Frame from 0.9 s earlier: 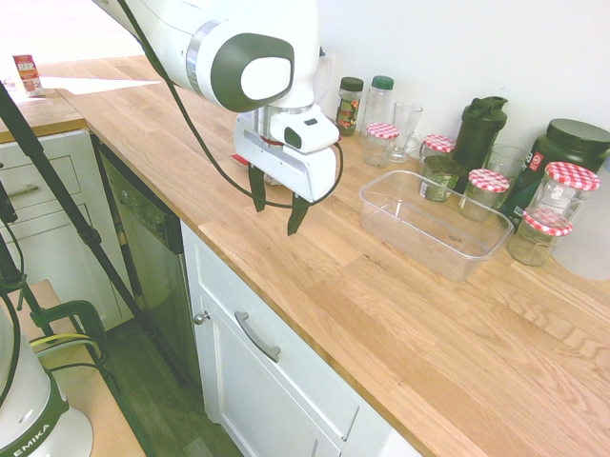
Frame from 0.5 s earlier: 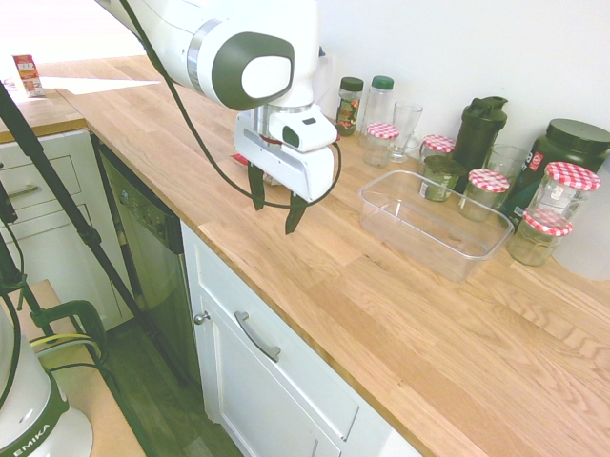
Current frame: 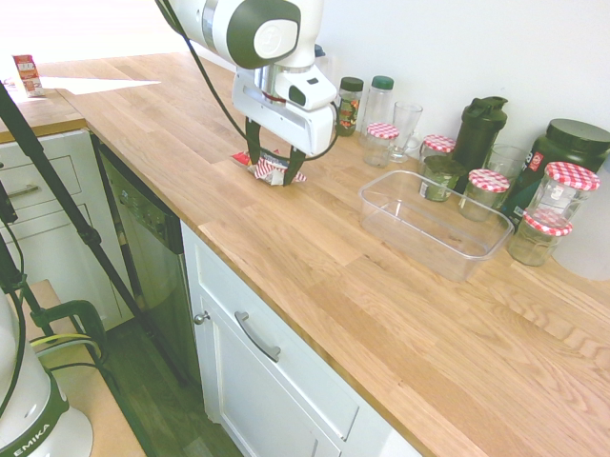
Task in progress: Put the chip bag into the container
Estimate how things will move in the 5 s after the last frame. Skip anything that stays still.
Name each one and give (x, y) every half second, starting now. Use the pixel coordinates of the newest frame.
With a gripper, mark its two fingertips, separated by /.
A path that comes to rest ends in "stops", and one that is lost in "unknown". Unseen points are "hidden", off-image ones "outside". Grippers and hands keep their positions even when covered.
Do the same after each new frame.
red and white striped chip bag: (269, 167) (269, 167) (269, 167) (269, 167) (269, 167) (273, 166) (310, 170) (355, 175) (400, 181) (405, 190) (409, 195)
gripper: (287, 181)/(258, 160) (276, 174)/(248, 153) (276, 176)/(249, 156) (273, 176)/(251, 160) (271, 171)/(262, 165) (270, 169)/(269, 169) (275, 134)/(275, 134) (338, 163)/(338, 163) (394, 182)/(394, 182) (399, 189)/(399, 189) (410, 188)/(410, 188)

